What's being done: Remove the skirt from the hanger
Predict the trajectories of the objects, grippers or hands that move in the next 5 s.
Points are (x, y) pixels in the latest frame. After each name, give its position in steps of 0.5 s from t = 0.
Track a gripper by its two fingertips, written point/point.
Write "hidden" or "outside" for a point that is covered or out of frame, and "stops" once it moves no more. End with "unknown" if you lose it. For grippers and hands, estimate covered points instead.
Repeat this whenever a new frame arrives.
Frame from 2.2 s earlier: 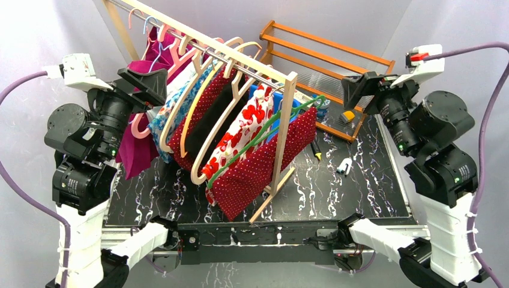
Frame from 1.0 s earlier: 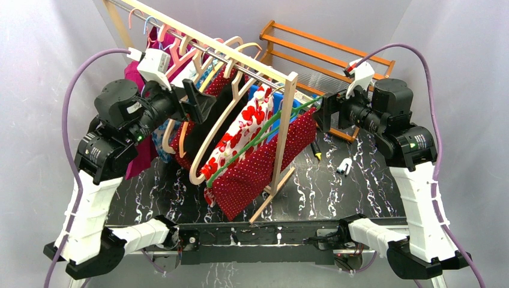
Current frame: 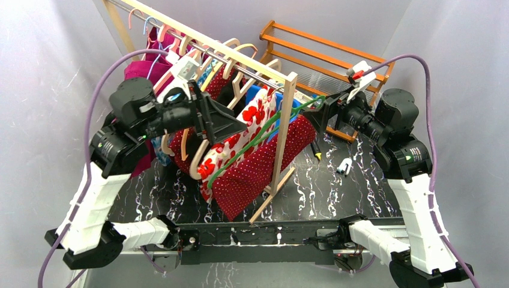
green hanger: (266, 136) (267, 136) (267, 134) (267, 134) (266, 134) (264, 134) (262, 134) (259, 135) (257, 136) (257, 127) (263, 116)
white garment with red flowers: (239, 139) (245, 128) (236, 143) (237, 141) (236, 143) (237, 140) (237, 142) (236, 143) (236, 143) stops
robot's left gripper: (234, 114)/(245, 126) (237, 124)/(245, 137) (230, 123)/(237, 142) (211, 114)/(223, 135) (188, 98)/(209, 118) (185, 97)/(207, 114) (188, 93)/(212, 109) (180, 85)/(205, 99) (197, 90)/(218, 111) (209, 94)/(226, 120) (201, 86)/(219, 111)
robot's right gripper: (304, 112)/(325, 98) (306, 117)/(328, 104) (306, 126)/(323, 100) (305, 120)/(314, 94) (306, 118)/(312, 96) (300, 110)/(303, 99) (295, 114)/(298, 102) (288, 111)/(292, 97) (291, 108)/(293, 103) (296, 102)/(298, 98) (309, 106)/(311, 102)

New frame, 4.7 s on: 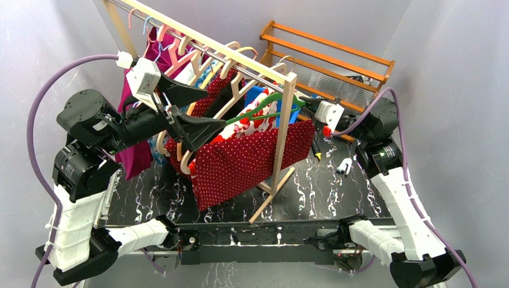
red polka-dot skirt: (251, 162) (256, 158) (261, 155) (270, 152) (283, 144) (294, 131) (310, 61) (286, 32) (281, 33) (290, 34) (299, 52)
green hanger: (257, 119) (266, 114) (273, 112) (282, 112) (306, 110) (333, 96) (377, 29) (359, 6) (353, 4) (350, 9) (342, 29)
robot's left gripper: (209, 93)/(226, 120) (200, 86)/(218, 110) (196, 85)/(216, 104) (191, 81)/(214, 95) (181, 70)/(205, 81) (179, 54)/(205, 64) (182, 40)/(211, 50) (186, 19)/(219, 28) (204, 10)/(236, 17) (257, 12)/(276, 25) (198, 16)/(221, 32)
robot's right gripper: (297, 102)/(299, 98) (310, 107)/(312, 103) (316, 111)/(319, 107) (331, 118)/(334, 114) (358, 119)/(362, 116) (381, 121)/(386, 119) (409, 91)/(416, 89) (370, 13)/(376, 11) (356, 2)/outside (357, 12)/(363, 10) (348, 25)/(354, 23)

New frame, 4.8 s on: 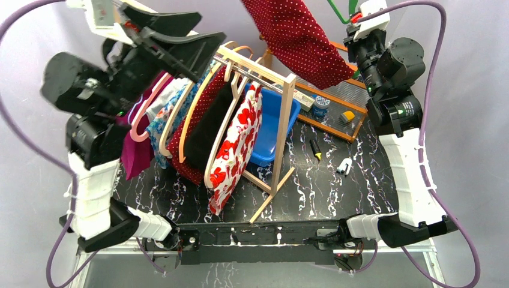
red polka-dot skirt: (294, 33) (305, 77) (316, 121) (327, 165) (323, 165) (318, 159) (293, 152) (270, 146) (268, 148) (274, 156) (268, 162)
green hanger: (344, 13) (340, 52) (337, 91) (334, 130) (324, 131) (310, 129) (287, 122) (262, 110) (260, 111) (269, 125) (263, 136)
white garment with red flowers: (236, 146) (237, 145) (238, 143) (239, 142) (238, 134) (237, 123) (228, 132) (220, 133) (218, 132) (222, 134) (222, 138)
robot's left gripper: (202, 16)/(224, 32) (217, 71)/(234, 92) (245, 113)/(249, 137) (238, 115)/(247, 134) (246, 117)/(253, 133) (229, 118)/(243, 133) (208, 119)/(230, 127) (216, 123)/(234, 131) (227, 116)/(245, 124) (239, 119)/(254, 128) (256, 128)/(260, 134)
robot's right gripper: (349, 25)/(354, 23) (363, 55)/(368, 53) (374, 104)/(379, 101) (368, 134)/(371, 130) (338, 122)/(340, 118) (322, 125)/(322, 121) (300, 120)/(301, 117) (278, 102)/(278, 99) (286, 112)/(286, 109) (290, 131)/(290, 128) (288, 130)/(288, 128)

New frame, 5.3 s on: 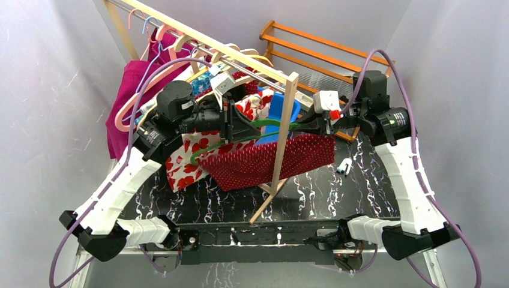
red polka-dot skirt: (268, 161) (260, 163) (253, 155) (253, 156) (250, 159) (247, 162) (246, 163) (248, 161) (257, 155) (269, 150) (298, 152)
green hanger: (262, 136) (255, 135) (248, 129) (247, 128) (245, 129) (243, 130) (243, 130) (242, 130) (241, 130) (240, 128) (236, 117)
robot's left gripper: (259, 129)/(260, 131) (255, 130)/(255, 130) (248, 122)/(248, 122) (245, 117)/(245, 117) (246, 117)/(246, 117) (244, 115)/(244, 115) (246, 114)/(246, 114) (246, 112)/(247, 112) (244, 112)/(244, 112) (240, 114)/(240, 114) (228, 107)/(228, 107)
robot's right gripper: (288, 129)/(288, 127) (289, 135)/(295, 107) (310, 122)/(333, 115) (298, 126)/(317, 124) (289, 121)/(303, 115) (287, 126)/(293, 125) (287, 134)/(290, 134) (290, 146)/(290, 146) (313, 145)/(313, 145) (332, 131)/(332, 131) (368, 128)/(368, 128)

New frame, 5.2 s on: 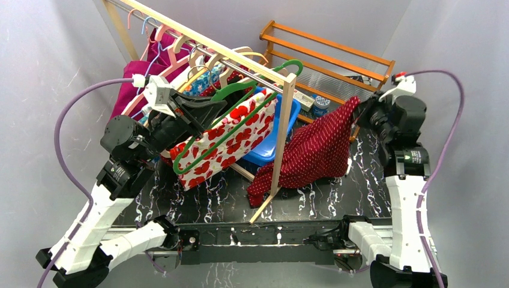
red polka-dot skirt: (310, 153) (339, 102) (308, 72) (280, 80) (277, 105) (267, 124) (263, 132) stops
green hanger: (235, 112) (231, 116) (228, 119) (227, 122) (228, 122) (230, 122) (232, 122) (233, 123) (235, 123) (238, 124) (242, 127)
robot's left gripper: (224, 99)/(224, 99) (217, 105)/(217, 105) (213, 110)/(213, 110) (213, 111)/(213, 111) (216, 111)/(216, 111) (217, 109)/(217, 109) (221, 109)/(221, 109) (227, 109)/(227, 109) (227, 107)/(227, 107) (230, 109)/(230, 109) (233, 114)/(233, 114)
robot's right gripper: (354, 106)/(354, 106) (352, 34)/(352, 34) outside (286, 17)/(286, 17) (251, 68)/(251, 68) (240, 105)/(240, 105) (260, 110)/(276, 110) (302, 102)/(321, 104) (298, 97)/(306, 101) (270, 99)/(271, 101) (280, 100)/(280, 101)

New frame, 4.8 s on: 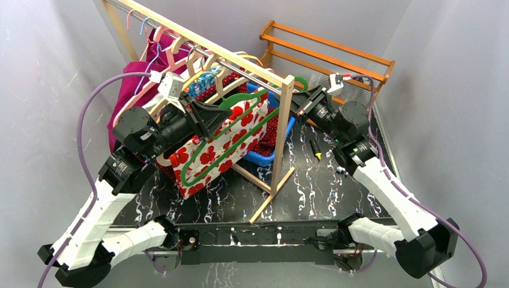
green hanger: (241, 125) (245, 130) (262, 116) (277, 109) (294, 102) (296, 108) (296, 116) (293, 114) (288, 111) (277, 116) (266, 121)
robot's left gripper: (231, 110)/(231, 110) (234, 116)/(235, 116) (228, 111)/(238, 120) (225, 111)/(236, 123) (230, 111)/(242, 122) (236, 106)/(250, 118) (243, 101)/(255, 108) (258, 107)/(266, 114) (264, 113)/(264, 113) (260, 111)/(260, 112) (259, 113)/(259, 113)
robot's right gripper: (277, 95)/(277, 96) (286, 103)/(285, 104) (304, 97)/(303, 98) (325, 98)/(325, 98) (339, 82)/(339, 82) (333, 88)/(333, 88) (331, 98)/(331, 98) (326, 92)/(326, 92) (324, 89)/(324, 89) (324, 104)/(340, 111) (319, 98)/(334, 92)

